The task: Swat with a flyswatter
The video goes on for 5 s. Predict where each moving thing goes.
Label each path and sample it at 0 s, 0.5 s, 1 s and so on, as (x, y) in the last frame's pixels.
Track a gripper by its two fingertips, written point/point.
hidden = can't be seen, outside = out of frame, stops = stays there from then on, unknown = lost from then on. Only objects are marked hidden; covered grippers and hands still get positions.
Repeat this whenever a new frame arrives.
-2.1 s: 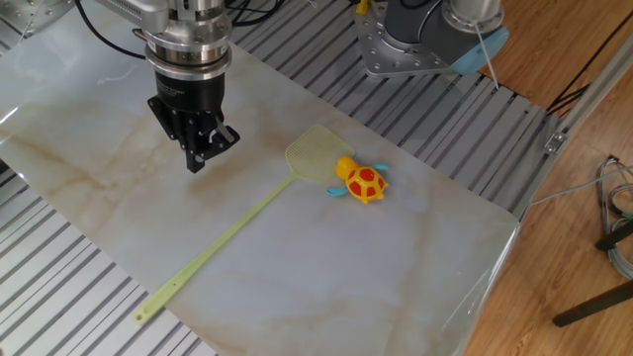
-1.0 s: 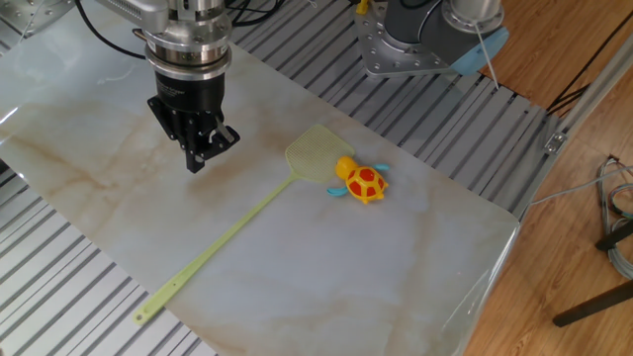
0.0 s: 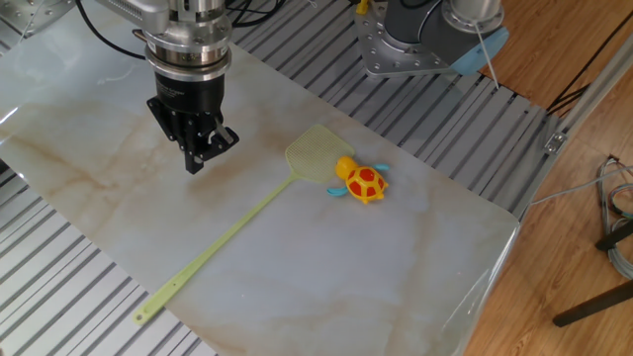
gripper: (195, 165)/(194, 165) (194, 165)/(194, 165) (194, 165)/(194, 165) (194, 166)/(193, 165) (194, 166)/(193, 165) (194, 166)/(193, 165) (192, 166)/(191, 165) (186, 163)/(185, 162) (187, 159)/(187, 159) (194, 142)/(193, 142) (199, 127)/(199, 127)

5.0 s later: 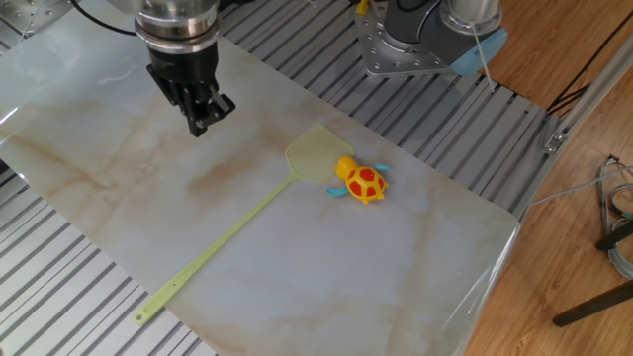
gripper: (199, 129)/(198, 129) (202, 122)/(201, 122) (198, 124)/(192, 121) (216, 152)/(191, 141) (221, 159)/(195, 149) (208, 193)/(185, 182) (201, 216)/(180, 204) (195, 232)/(176, 219) (190, 251)/(173, 237) (196, 264)/(181, 250) (199, 266)/(185, 252)

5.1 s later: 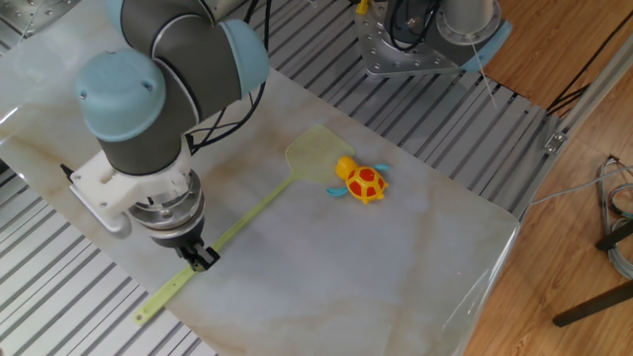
gripper: (198, 267)/(184, 253) (197, 265)/(183, 251) (198, 275)/(184, 263) (199, 276)/(184, 264) (197, 276)/(184, 264) (195, 274)/(181, 262) (194, 276)/(180, 265) (181, 272)/(181, 272) (184, 269)/(166, 257) (189, 272)/(167, 256) (190, 274)/(171, 259)

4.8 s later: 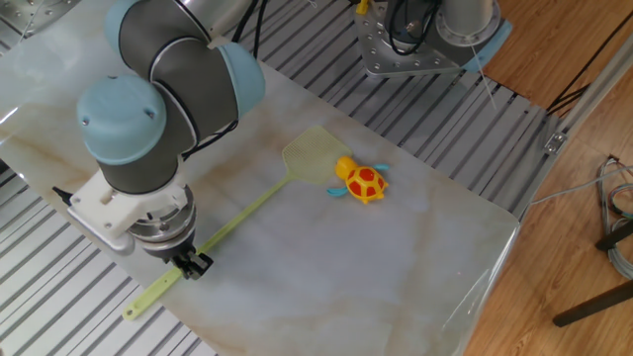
light green flyswatter: (242, 215) (242, 215) (243, 215) (239, 218) (237, 207) (223, 222) (212, 237) (223, 210) (221, 211) (215, 224) (218, 216)
gripper: (189, 273)/(169, 258) (192, 275)/(173, 260) (193, 278)/(176, 265) (182, 281)/(181, 281) (183, 272)/(182, 272) (179, 280)/(179, 280) (168, 313)/(167, 312) (180, 287)/(179, 286) (187, 270)/(186, 270) (177, 301)/(176, 300) (187, 284)/(186, 283)

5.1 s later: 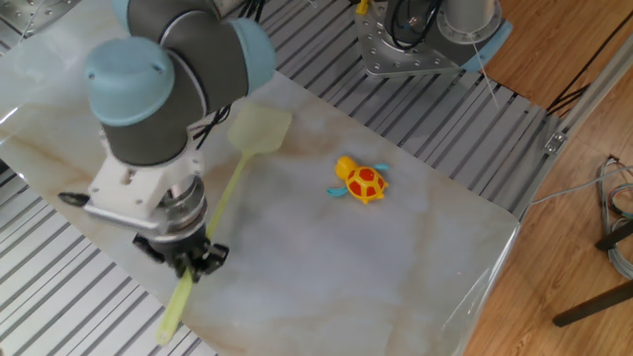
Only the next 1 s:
light green flyswatter: (220, 210) (231, 200) (231, 200)
gripper: (189, 278)/(189, 277) (217, 264)/(185, 256) (207, 260)/(185, 254)

